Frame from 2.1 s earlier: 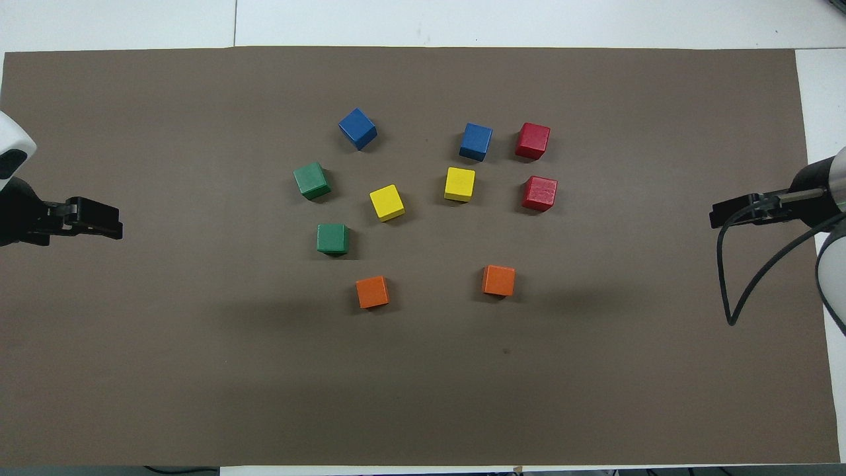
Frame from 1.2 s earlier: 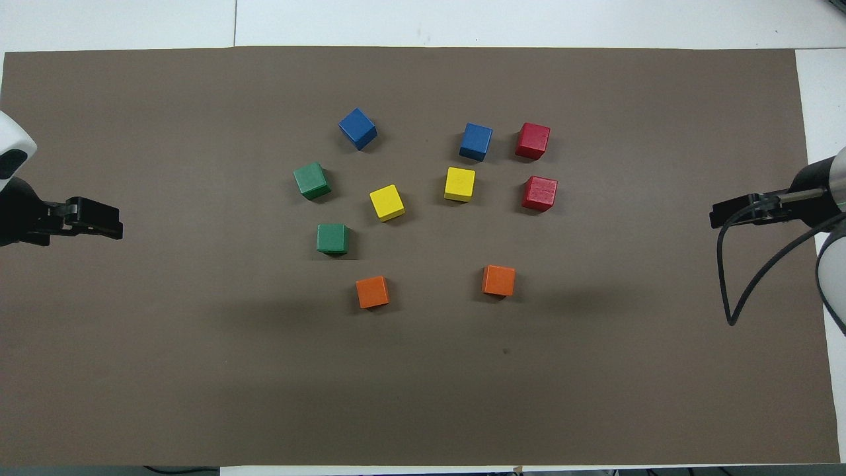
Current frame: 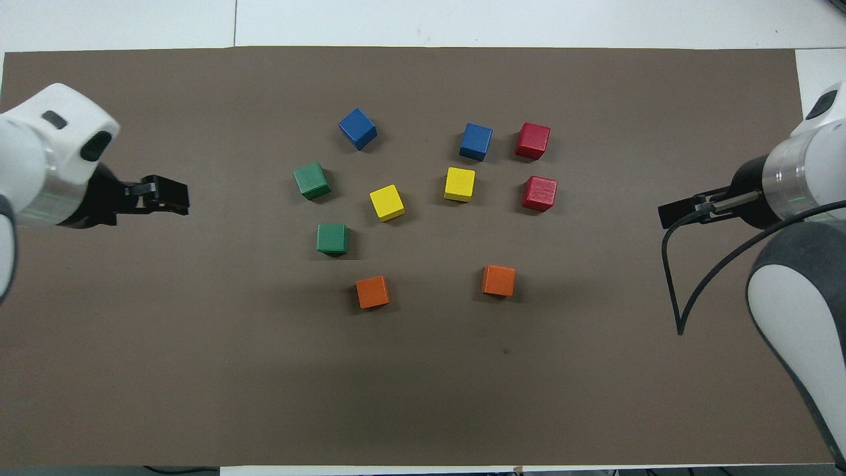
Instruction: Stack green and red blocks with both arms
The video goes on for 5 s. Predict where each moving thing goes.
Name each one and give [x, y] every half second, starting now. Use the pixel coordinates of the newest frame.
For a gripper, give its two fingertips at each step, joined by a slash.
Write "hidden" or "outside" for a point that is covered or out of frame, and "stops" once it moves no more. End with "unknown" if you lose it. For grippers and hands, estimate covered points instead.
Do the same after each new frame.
green block: [332, 239] [332, 239] [332, 239] [332, 239] [317, 237] [250, 225] [165, 209] [165, 214] stops
red block: [539, 193] [539, 193] [539, 193] [539, 193] [539, 193] [539, 193] [539, 193] [539, 193] [539, 193] [542, 193] [572, 189]
robot's left gripper: [230, 196]/[168, 209] [320, 190]/[270, 203] [349, 219]/[302, 228] [349, 224]/[303, 233] [345, 235]/[319, 242] [251, 214]/[224, 220] [180, 208]/[152, 210] [181, 216]/[155, 218] [187, 214]/[154, 217] [234, 163]/[187, 183] [314, 160]/[273, 186]
robot's right gripper: [729, 203]/[665, 217] [731, 203]/[667, 217] [733, 203]/[668, 216] [680, 204]/[615, 206] [612, 195]/[559, 189] [598, 196]/[548, 187] [579, 198]/[532, 190] [572, 202]/[526, 195] [562, 203]/[521, 197] [554, 200]/[529, 196] [594, 191]/[566, 187]

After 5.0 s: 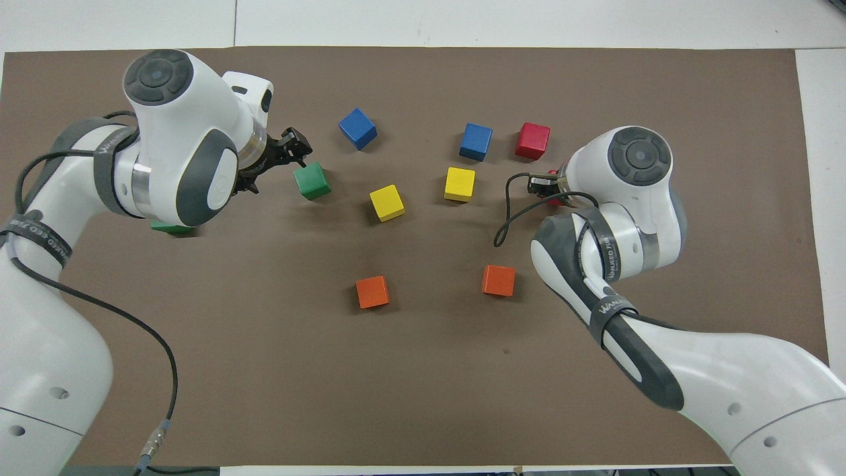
green block: [312, 181] [312, 181] [309, 183] [272, 187] [183, 197] [149, 209] stops
red block: [559, 189] [663, 194] [679, 208] [677, 210] [677, 210] [677, 210] hidden [677, 210] stops
robot's left gripper: [310, 160]/[268, 185] [325, 156]/[284, 179] [322, 163]/[291, 179] [281, 168]/[255, 180] [168, 190]/[138, 193] [164, 202]/[135, 203] [167, 201]/[138, 202] [175, 206]/[127, 208] [128, 200]/[69, 202] [115, 221]/[48, 224] [108, 227]/[42, 234]
robot's right gripper: [584, 192]/[557, 188] [682, 201]/[652, 200] [691, 215]/[664, 217] [686, 215]/[659, 217] [700, 206]/[656, 210] [685, 159]/[631, 162] [597, 140]/[547, 134] [567, 130]/[519, 123] [559, 128]/[514, 122] [551, 135]/[512, 129] [550, 135]/[524, 132]

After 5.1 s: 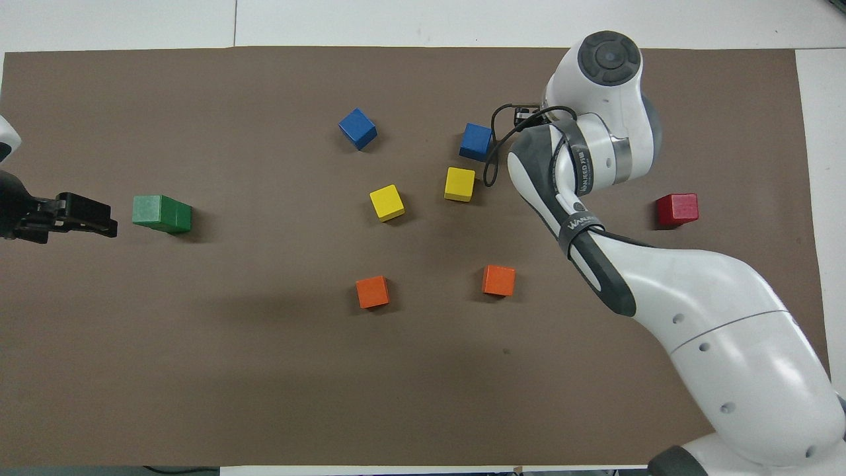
red block: hidden [671, 169] [693, 202] stops
robot's right gripper: [560, 134]/[533, 132] [694, 168]/[664, 170] [711, 189]/[682, 191] [705, 191]/[677, 192] [708, 192]/[674, 194] [720, 185]/[670, 188] [776, 158]/[712, 165] [791, 209]/[719, 218] [796, 209]/[724, 216] [806, 190]/[732, 197] [789, 191]/[718, 198]

